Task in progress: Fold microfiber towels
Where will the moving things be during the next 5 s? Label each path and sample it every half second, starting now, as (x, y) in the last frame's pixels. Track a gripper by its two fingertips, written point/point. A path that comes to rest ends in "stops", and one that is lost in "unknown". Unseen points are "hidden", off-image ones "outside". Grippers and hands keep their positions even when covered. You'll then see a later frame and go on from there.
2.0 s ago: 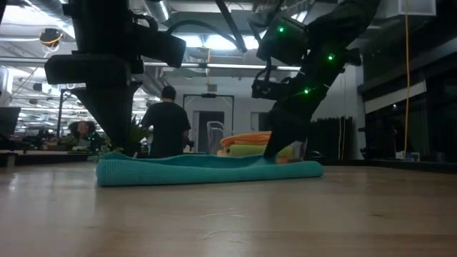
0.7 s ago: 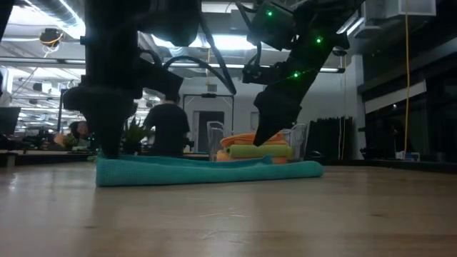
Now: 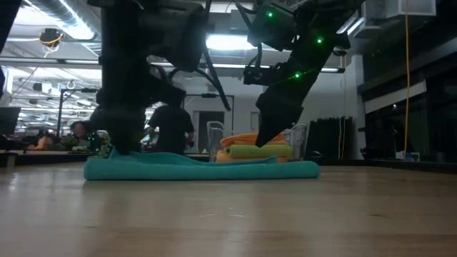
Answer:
robot's left gripper: (124, 151)/(124, 152) (127, 133)/(128, 142) (142, 114)/(144, 124) (108, 124)/(107, 132) (106, 94)/(110, 95) (100, 148)/(105, 145) (114, 149)/(119, 145) (113, 163)/(118, 161) stops
robot's right gripper: (258, 146)/(262, 141) (261, 148)/(265, 142) (260, 148)/(265, 142) (262, 151)/(264, 146) (286, 140)/(285, 137) (320, 144)/(315, 142) (344, 139)/(336, 143) (368, 122)/(357, 128) (289, 124)/(288, 131) (271, 158)/(273, 159) (269, 162)/(270, 162)

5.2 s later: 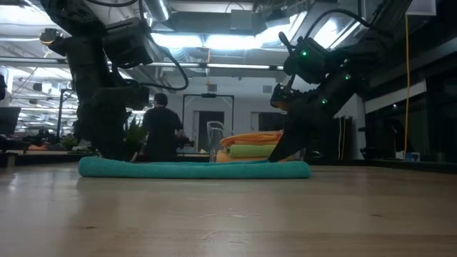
teal microfiber towel: (193, 169) (195, 168) (200, 166) (204, 163) (207, 161) (206, 164) (205, 167) (205, 167) (190, 173) (153, 186) (161, 188)
robot's left gripper: (114, 162)/(120, 160) (116, 161)/(118, 161) (116, 165)/(116, 165) (132, 138)/(132, 138) (136, 136)/(136, 136) (133, 148)/(135, 149) (125, 124)/(128, 123) (107, 121)/(108, 120) (107, 118)/(108, 117) stops
robot's right gripper: (269, 162)/(270, 162) (270, 162)/(270, 162) (270, 161)/(270, 161) (269, 139)/(269, 139) (278, 141)/(278, 141) (278, 148)/(280, 147) (255, 120)/(256, 125) (202, 137)/(211, 140) (174, 172)/(185, 172) (170, 193)/(161, 195) (170, 90)/(166, 104)

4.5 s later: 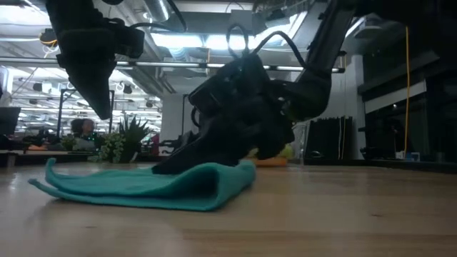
teal microfiber towel: (153, 186) (161, 188) (158, 190) (151, 192) (193, 189) (189, 181) stops
robot's left gripper: (107, 118)/(108, 118) (109, 118)/(110, 117) (118, 115)/(120, 115) (118, 115)/(120, 114) (120, 114)/(122, 114) (132, 100)/(134, 96) (140, 30)/(132, 9) (153, 59)/(141, 25) (146, 119)/(109, 104) (144, 162)/(107, 169) (145, 196)/(113, 214)
robot's right gripper: (170, 193)/(161, 195) (170, 90)/(166, 104) (187, 145)/(197, 146) (180, 184)/(191, 181) (160, 169)/(165, 168) (211, 92)/(208, 100) (274, 93)/(259, 105) (262, 99)/(248, 113) (290, 104)/(247, 113) (283, 185)/(241, 166) (281, 209)/(240, 184)

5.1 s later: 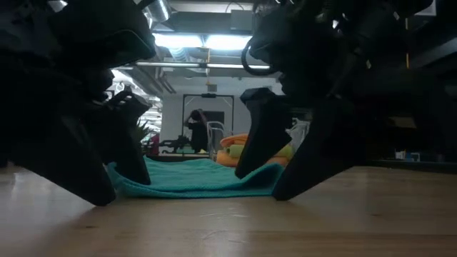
teal microfiber towel: (191, 179) (194, 179) (186, 179) (160, 126) (140, 105) (123, 131) (117, 156) (114, 165) (114, 168) (115, 172) (115, 172)
robot's left gripper: (146, 196)/(115, 214) (139, 200)/(130, 207) (121, 191)/(121, 191) (133, 46)/(133, 46) outside (79, 73)/(79, 73) (74, 135)/(74, 135) (85, 143)/(77, 150) (85, 117)/(74, 126) outside outside
robot's right gripper: (283, 216)/(243, 190) (280, 216)/(258, 203) (265, 203)/(264, 203) (283, 114)/(283, 114) (232, 47)/(232, 47) (183, 82)/(183, 82) (163, 135)/(163, 135) (162, 139)/(163, 134) (180, 119)/(180, 115) (184, 106)/(177, 116) (101, 110)/(112, 114)

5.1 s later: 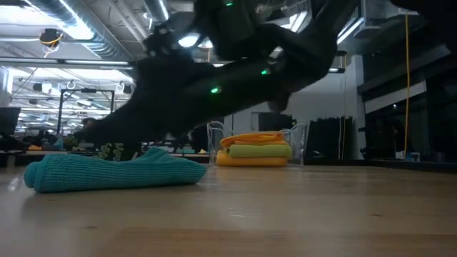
teal microfiber towel: (115, 172) (155, 168) (191, 171) (200, 171) stops
robot's left gripper: outside (20, 17)/(10, 6) (79, 51)/(75, 46) (148, 82)/(144, 82) (174, 106)/(174, 107) (182, 113)/(185, 111) (208, 100)/(214, 94) (174, 132)/(174, 130) (157, 161)/(150, 166) (160, 161)/(152, 165) (171, 145)/(162, 143)
robot's right gripper: (87, 129)/(101, 131) (145, 190)/(159, 192) (179, 166)/(186, 172) (236, 92)/(236, 102) (265, 115)/(258, 121) (263, 110)/(253, 122) (263, 110)/(253, 122) (262, 109)/(253, 122) (262, 105)/(253, 122) (261, 170)/(245, 168) (260, 190)/(246, 185)

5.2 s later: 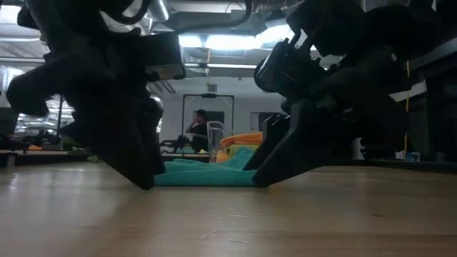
teal microfiber towel: (203, 172) (203, 172) (203, 172) (203, 172) (205, 173) (207, 167) (202, 149) (181, 130) (178, 130) (189, 121) (187, 139)
robot's left gripper: (163, 177)/(152, 183) (178, 141)/(171, 143) (159, 178)/(148, 189) (153, 192)/(145, 203) (149, 201)/(149, 202) (152, 162)/(152, 162) (161, 116)/(161, 116) (151, 84)/(151, 84) (141, 97)/(141, 97) (122, 64)/(122, 64) (142, 105)/(142, 105)
robot's right gripper: (260, 190)/(246, 185) (261, 191)/(247, 186) (262, 192)/(247, 187) (261, 193)/(250, 189) (261, 196)/(258, 195) (267, 174)/(266, 174) (269, 142)/(268, 143) (240, 107)/(240, 108) (230, 104)/(230, 105) (263, 69)/(263, 70) (239, 102)/(239, 102)

